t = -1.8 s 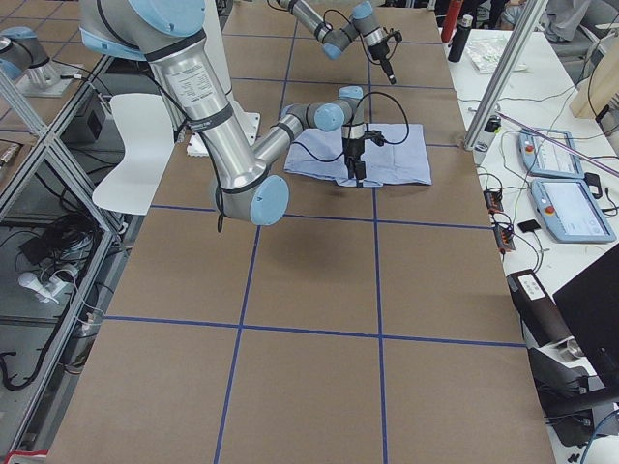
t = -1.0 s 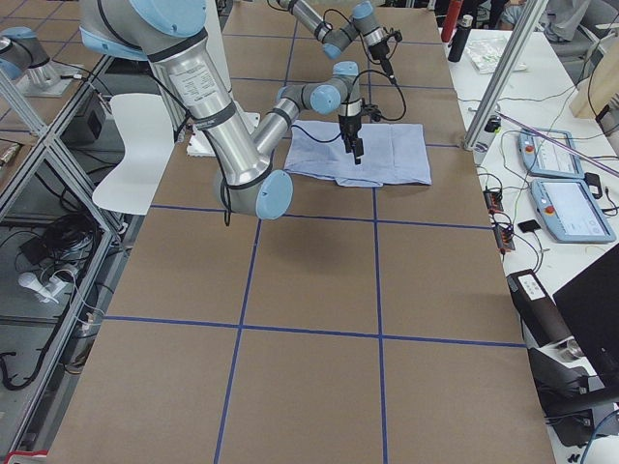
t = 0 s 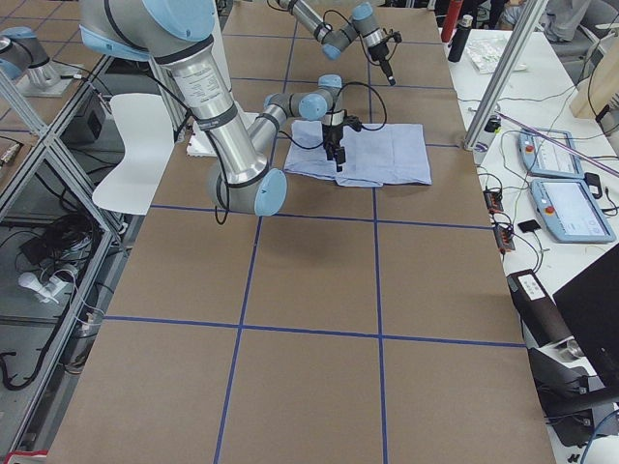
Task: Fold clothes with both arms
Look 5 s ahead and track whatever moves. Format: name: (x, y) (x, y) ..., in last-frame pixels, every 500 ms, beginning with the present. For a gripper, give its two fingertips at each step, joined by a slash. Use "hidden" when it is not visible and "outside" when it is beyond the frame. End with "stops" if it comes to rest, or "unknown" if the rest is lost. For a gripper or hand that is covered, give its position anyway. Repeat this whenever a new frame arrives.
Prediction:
robot's left gripper: (391, 82)/(393, 86) (391, 82)/(393, 86) (391, 82)/(393, 86) (392, 82)/(394, 86) (386, 84)/(387, 86) (358, 85)/(362, 85) (318, 98)/(325, 98) (300, 117)/(307, 120) (303, 124)/(309, 128) stops
robot's right gripper: (330, 164)/(339, 173) (332, 171)/(341, 180) (338, 180)/(347, 190) (341, 182)/(351, 192) (336, 161)/(345, 174) (326, 139)/(331, 155) (321, 130)/(323, 150) (317, 126)/(317, 148) stops

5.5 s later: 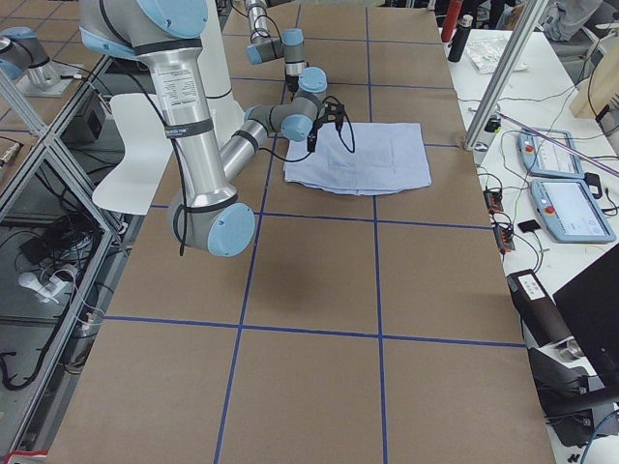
robot's right gripper: (314, 130)/(312, 151) (304, 140)/(298, 158) (298, 151)/(290, 167) (295, 158)/(286, 173) (296, 159)/(285, 174) (298, 161)/(284, 174) (297, 166)/(284, 178) (297, 164)/(283, 177) stops

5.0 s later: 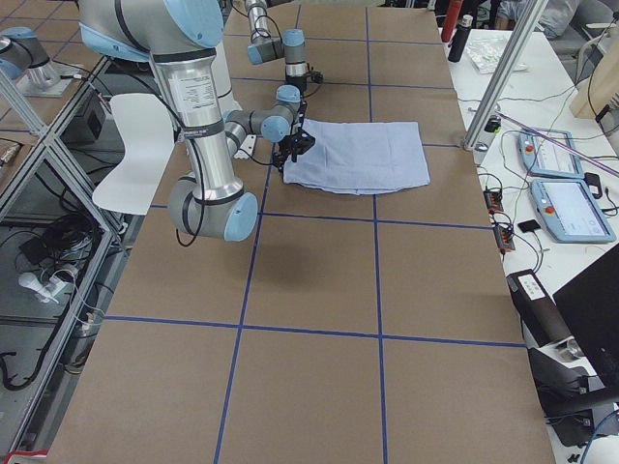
light blue shirt: (357, 157) (357, 157) (357, 156) (358, 156) (356, 154) (351, 152) (336, 150) (336, 150) (338, 150) (341, 149) (346, 148)
robot's left gripper: (301, 123)/(301, 123) (300, 123)/(300, 124) (300, 123)/(300, 124) (301, 123)/(301, 123) (299, 122)/(299, 122) (292, 114)/(292, 114) (279, 102)/(279, 102) (281, 94)/(281, 94) (311, 91)/(311, 91) (336, 95)/(336, 95) (347, 99)/(347, 100)
robot's right gripper: (293, 162)/(281, 172) (294, 163)/(282, 173) (294, 165)/(287, 171) (293, 166)/(290, 168) (293, 160)/(292, 160) (287, 147)/(286, 148) (266, 132)/(265, 133) (273, 126)/(273, 127) (299, 122)/(298, 122) (329, 126)/(328, 127) (351, 130)/(350, 131)

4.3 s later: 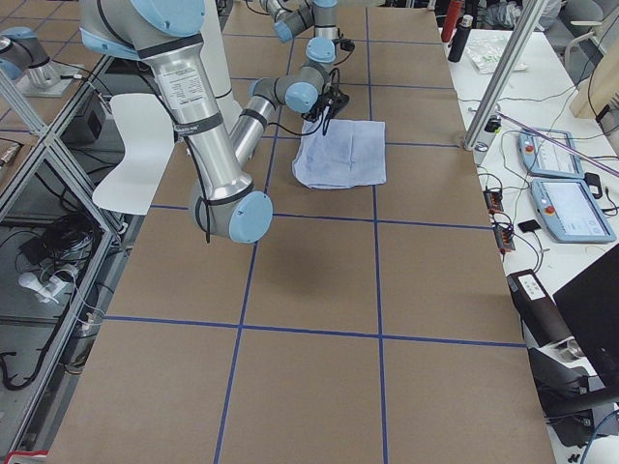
light blue shirt: (339, 150) (344, 149) (348, 148) (350, 149) stops
robot's left gripper: (326, 95)/(326, 95) (343, 97)/(344, 97) (350, 102)/(350, 102) (355, 108)/(355, 108) (362, 111)/(362, 111) (366, 108)/(369, 109) (370, 98)/(380, 101) (372, 87)/(380, 91) (375, 70)/(380, 74) (377, 63)/(382, 69) (377, 63)/(382, 68)
robot's right gripper: (315, 122)/(315, 123) (344, 129)/(343, 130) (355, 132)/(354, 133) (361, 139)/(360, 140) (365, 144)/(364, 145) (372, 141)/(367, 146) (377, 124)/(364, 139) (356, 116)/(348, 132) (355, 123)/(353, 138) (367, 131)/(368, 145) (381, 136)/(384, 149)

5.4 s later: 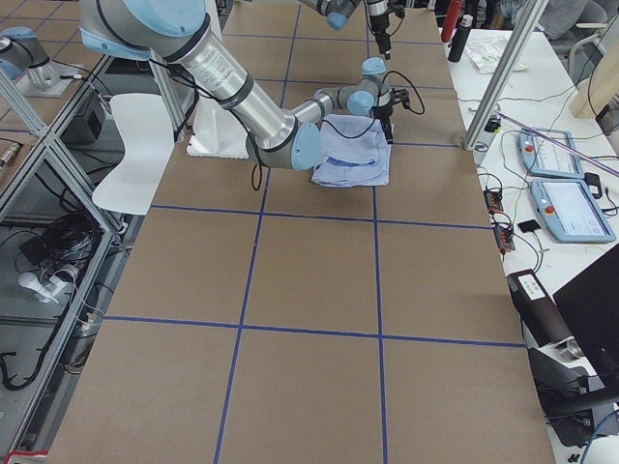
robot's left gripper: (383, 54)/(387, 59) (389, 22)/(388, 30) (382, 1)/(379, 10) outside/(372, 2) outside outside outside outside outside/(341, 5) stops
robot's right gripper: (386, 128)/(390, 142) (390, 124)/(393, 140) (382, 166)/(388, 186) (366, 215)/(374, 241) (354, 239)/(359, 269) (342, 260)/(345, 291) (337, 279)/(337, 310) (338, 280)/(337, 312) (327, 280)/(324, 312) (324, 281)/(320, 314) (319, 289)/(313, 323)

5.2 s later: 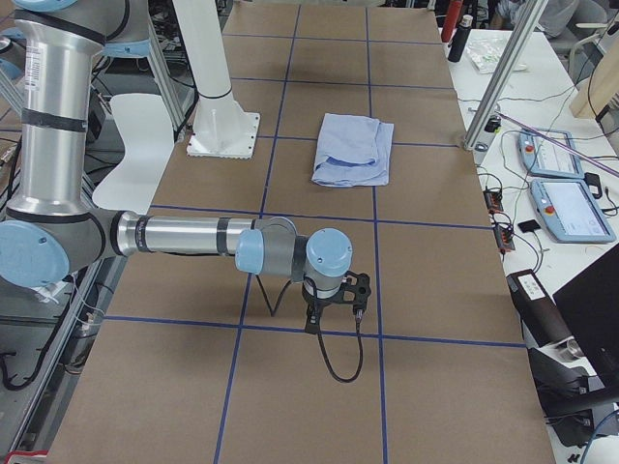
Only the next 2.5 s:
robot's right gripper: (318, 294)/(311, 328) (326, 297)/(319, 331) (333, 295)/(328, 330) (331, 298)/(325, 333) (328, 302)/(321, 337) (328, 303)/(321, 337)

